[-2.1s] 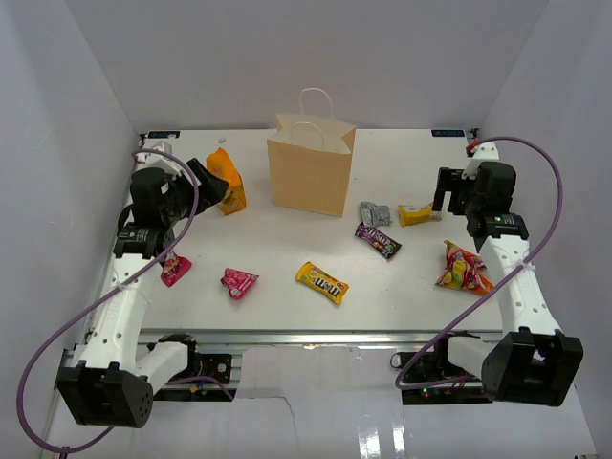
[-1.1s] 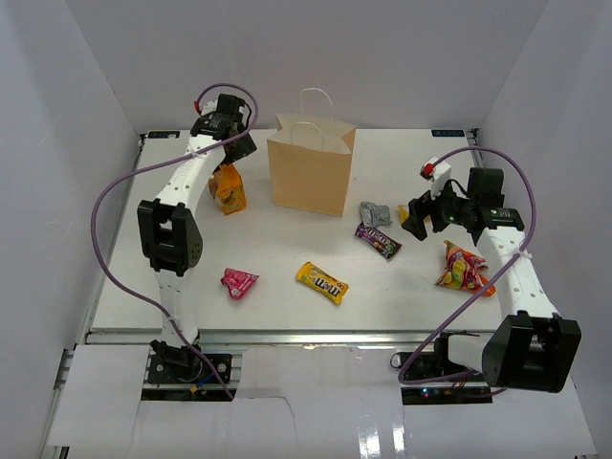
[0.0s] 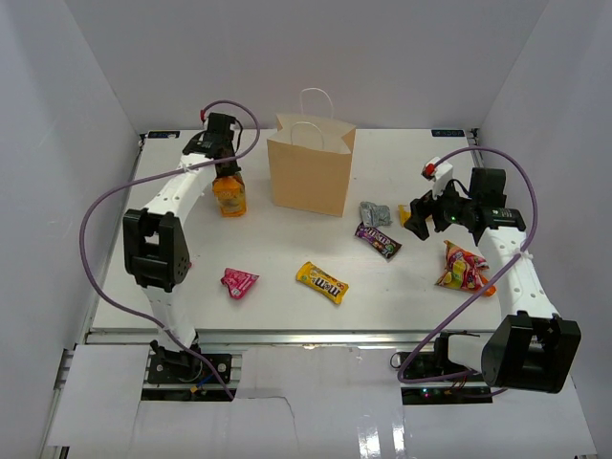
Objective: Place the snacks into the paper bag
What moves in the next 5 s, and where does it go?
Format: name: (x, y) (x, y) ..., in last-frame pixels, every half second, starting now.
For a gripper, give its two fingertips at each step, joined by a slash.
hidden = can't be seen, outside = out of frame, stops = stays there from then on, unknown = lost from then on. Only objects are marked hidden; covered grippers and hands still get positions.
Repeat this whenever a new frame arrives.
brown paper bag: (311, 165) (311, 165) (311, 165) (311, 165) (310, 166) (300, 169) (276, 174) stops
orange snack pouch: (229, 189) (245, 126) (283, 94) (306, 93) (303, 112) (295, 128) hidden hidden hidden hidden hidden
multicoloured candy bag: (465, 270) (465, 270) (465, 270) (465, 270) (465, 270) (465, 270) (465, 270) (465, 270) (465, 271) (454, 250) (400, 173)
robot's left gripper: (225, 171)/(225, 171) (233, 119)/(233, 119) (269, 72)/(269, 72) (287, 91)/(287, 91) (288, 103)/(288, 103) (285, 93)/(293, 107) (264, 80)/(286, 102) (200, 190)/(231, 184) (210, 234)/(236, 222) (210, 241)/(235, 228) (213, 244)/(236, 229)
robot's right gripper: (405, 224)/(427, 206) (406, 224)/(427, 206) (406, 224)/(428, 206) (407, 225)/(428, 208) (407, 226)/(428, 208) (406, 226)/(428, 208) (410, 227)/(435, 215) (456, 255)/(488, 245) (444, 269)/(472, 263) (445, 257)/(449, 256) (403, 176)/(406, 173)

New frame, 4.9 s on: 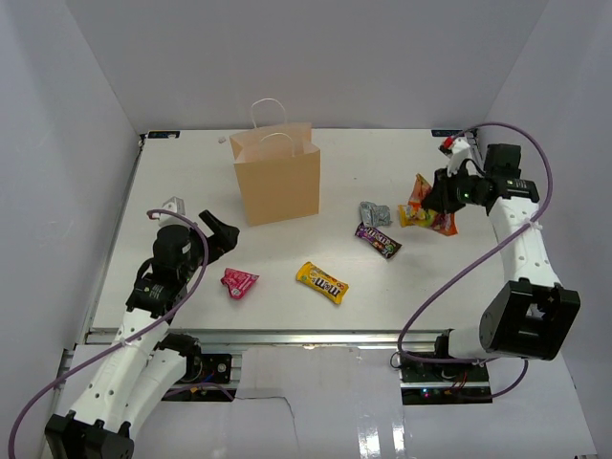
multicoloured candy bag: (429, 208) (331, 90) (278, 98) (277, 143) (277, 163) stops
pink snack packet: (238, 282) (238, 282) (238, 282) (238, 282) (238, 282) (239, 279) (237, 229) (238, 147) (264, 135) (274, 158) (274, 158)
robot's left gripper: (212, 242)/(236, 229) (215, 250)/(235, 231) (212, 255)/(230, 234) (216, 271)/(231, 245) (221, 290)/(235, 264) (228, 284)/(235, 273) (230, 243)/(232, 240) (229, 130)/(231, 129) (251, 125)/(262, 123) (211, 140)/(242, 136) (197, 239)/(222, 225)
robot's right gripper: (422, 202)/(425, 201) (330, 84)/(334, 82) (278, 90)/(282, 89) (262, 106)/(280, 104) (286, 104)/(307, 89) (359, 206)/(375, 186) (367, 225)/(382, 204) (370, 228)/(385, 207) (373, 235)/(389, 215) (365, 247)/(385, 230) (374, 245)/(385, 233)

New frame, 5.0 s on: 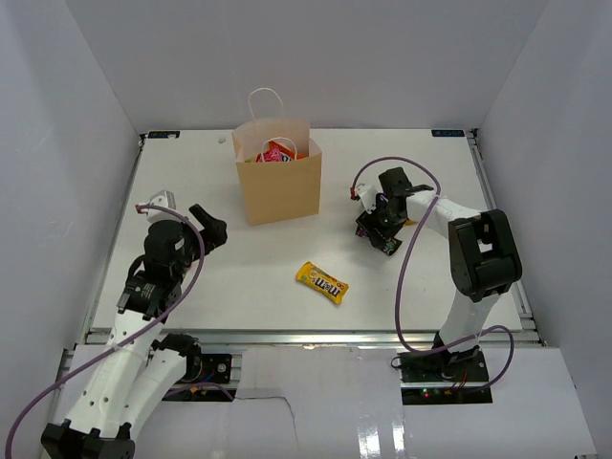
pink snack packet: hidden hidden hidden hidden hidden (172, 266) (172, 266) (172, 243) (184, 180) (233, 115) (273, 150)
purple M&M's packet: (379, 238) (373, 238) (349, 153) (279, 107) (278, 153) (278, 157) (278, 157) (278, 157) (278, 157) (278, 157) hidden
robot's left gripper: (197, 235)/(223, 222) (198, 251)/(220, 233) (201, 253)/(221, 233) (202, 254)/(221, 234) (201, 267)/(219, 244) (166, 269)/(180, 244) (161, 267)/(181, 247) (171, 258)/(172, 256) (184, 194)/(186, 192) (228, 105)/(230, 104) (269, 122)/(279, 115)
robot's right gripper: (374, 245)/(386, 232) (375, 243)/(377, 241) (350, 171)/(351, 169) (282, 109)/(284, 106) (279, 128)/(290, 112) (352, 168)/(365, 148) (368, 226)/(380, 208) (369, 225)/(381, 208) (370, 224)/(382, 207) (371, 229)/(382, 212) (377, 228)/(391, 211)

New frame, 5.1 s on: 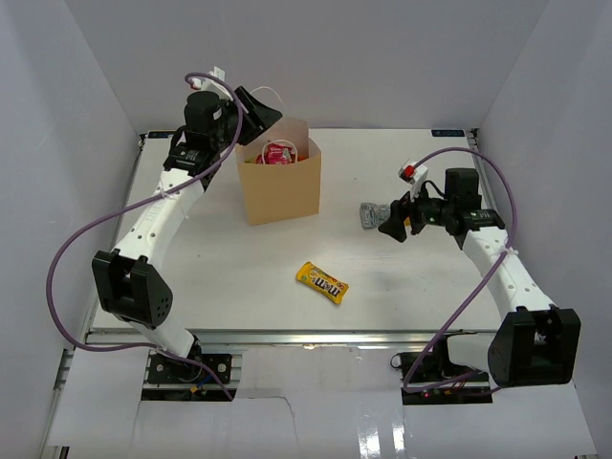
yellow snack bar: (420, 213) (420, 213) (420, 213) (420, 213) (398, 201) (318, 161) (286, 122) (264, 155) stops
yellow M&M's packet: (322, 283) (322, 283) (322, 283) (322, 283) (322, 283) (322, 283) (322, 283) (322, 283) (322, 283) (322, 283) (322, 265)
robot's left gripper: (267, 123)/(280, 113) (220, 125)/(249, 121) (203, 236)/(229, 225) (222, 280)/(233, 256) (241, 289)/(250, 262) (253, 289)/(263, 263) (259, 290)/(268, 266) (275, 294)/(286, 267) (308, 286)/(323, 261) (315, 290)/(325, 276) (313, 278)/(317, 273)
robot's right gripper: (379, 227)/(394, 211) (395, 225)/(415, 207) (419, 228)/(416, 204) (424, 222)/(420, 206) (413, 216)/(413, 212) (313, 167)/(314, 163) (284, 112)/(287, 108) (276, 130)/(289, 112) (371, 162)/(390, 146) (403, 210)/(424, 200) (401, 211)/(422, 200)

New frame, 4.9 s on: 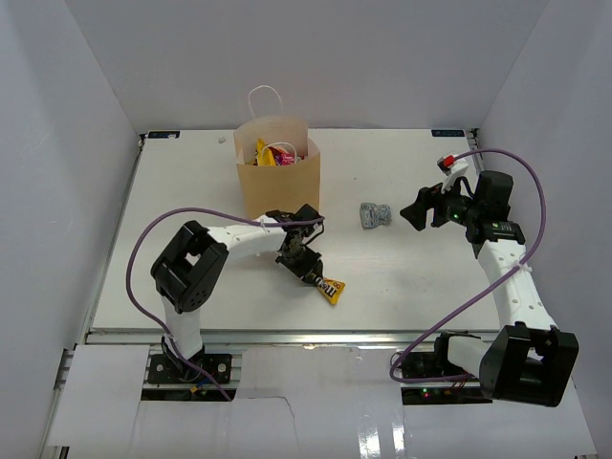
yellow M&M's packet: (320, 282) (332, 178) (295, 95) (281, 129) (272, 148) (272, 149) stops
silver snack packet: (375, 215) (375, 215) (375, 215) (375, 215) (375, 215) (375, 215) (375, 215) (373, 214) (335, 150) (294, 132) (293, 144)
robot's left gripper: (315, 283)/(319, 278) (323, 200)/(328, 193) (288, 96)/(292, 89) (257, 126)/(264, 114) (244, 136)/(266, 111) (175, 199)/(204, 182) (197, 252)/(220, 232) (204, 256)/(226, 235) (206, 257)/(228, 236) (207, 256)/(228, 236) (209, 253)/(233, 236)
robot's right gripper: (401, 211)/(422, 200) (401, 211)/(422, 200) (401, 211)/(422, 200) (400, 214)/(420, 201) (382, 216)/(387, 193) (371, 216)/(372, 192) (374, 221)/(376, 207) (372, 221)/(374, 218) (345, 138)/(349, 134) (286, 115)/(290, 111) (294, 126)/(315, 105)

